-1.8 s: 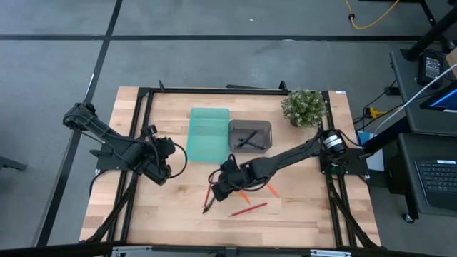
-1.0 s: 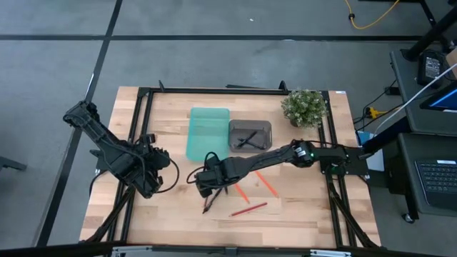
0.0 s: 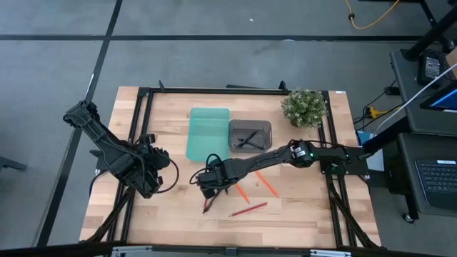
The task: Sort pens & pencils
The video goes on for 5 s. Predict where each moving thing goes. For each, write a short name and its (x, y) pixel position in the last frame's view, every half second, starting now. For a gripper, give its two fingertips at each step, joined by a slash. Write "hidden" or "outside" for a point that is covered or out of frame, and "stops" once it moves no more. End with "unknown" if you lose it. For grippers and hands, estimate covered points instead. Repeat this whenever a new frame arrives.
black pen: (222, 179) (222, 179) (222, 179) (222, 178) (222, 178) (221, 178) (221, 178) (231, 175) (239, 170) (245, 160) (251, 150)
robot's right gripper: (220, 183)/(222, 182) (218, 181)/(223, 178) (220, 182)/(225, 179) (221, 182)/(226, 180) (223, 181)/(224, 181) (220, 180)/(221, 180) (221, 181)/(222, 180) (224, 178)/(225, 178) (237, 167)/(238, 167) (235, 150)/(236, 149) (240, 144)/(241, 143)

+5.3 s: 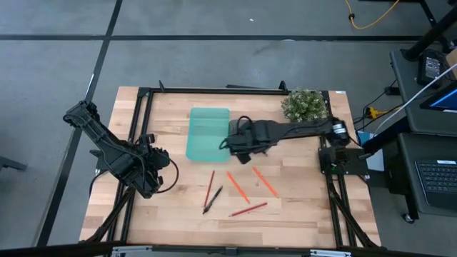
black pen: (255, 144) hidden hidden hidden hidden hidden hidden hidden (249, 129) stops
robot's left gripper: (164, 155)/(165, 157) (164, 154)/(165, 156) (165, 151)/(166, 153) (166, 146)/(167, 148) (167, 144)/(167, 146) (167, 144)/(167, 146) (167, 144)/(167, 146) (167, 145)/(167, 147) (167, 146)/(168, 148) (167, 145)/(168, 147) (166, 148)/(167, 150)
robot's right gripper: (257, 144)/(258, 143) (260, 136)/(261, 136) (252, 131)/(253, 130) (254, 137)/(254, 135) (249, 133)/(249, 132) (250, 137)/(251, 136) (248, 138)/(250, 134) (226, 165)/(228, 160) (222, 204)/(221, 198) (225, 202)/(223, 197) (222, 208)/(220, 203)

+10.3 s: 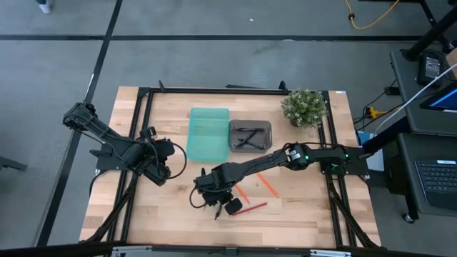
robot's right gripper: (222, 202)/(220, 199) (226, 204)/(223, 201) (226, 202)/(224, 200) (227, 202)/(224, 200) (226, 203)/(223, 201) (225, 203)/(222, 201) (223, 203)/(220, 201) (225, 204)/(222, 203) (223, 203)/(222, 202) (223, 196)/(222, 195) (226, 181)/(225, 180)

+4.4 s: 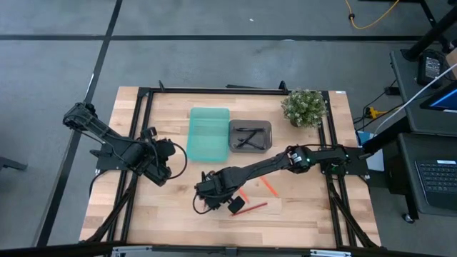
robot's right gripper: (222, 197)/(221, 196) (226, 183)/(226, 182) (225, 170)/(224, 168) (233, 146)/(233, 145) (242, 132)/(242, 131) (250, 131)/(250, 129) (250, 136)/(251, 135) (251, 137)/(251, 136) (251, 137)/(251, 134) (250, 138)/(250, 136) (245, 147)/(245, 144)

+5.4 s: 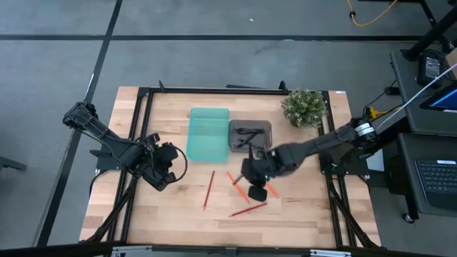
robot's right gripper: (250, 182)/(251, 179) (262, 183)/(264, 179) (263, 179)/(267, 174) (261, 179)/(266, 175) (262, 180)/(267, 176) (264, 180)/(266, 178) (264, 180)/(265, 179) (264, 180)/(264, 179) (261, 183)/(261, 183) stops

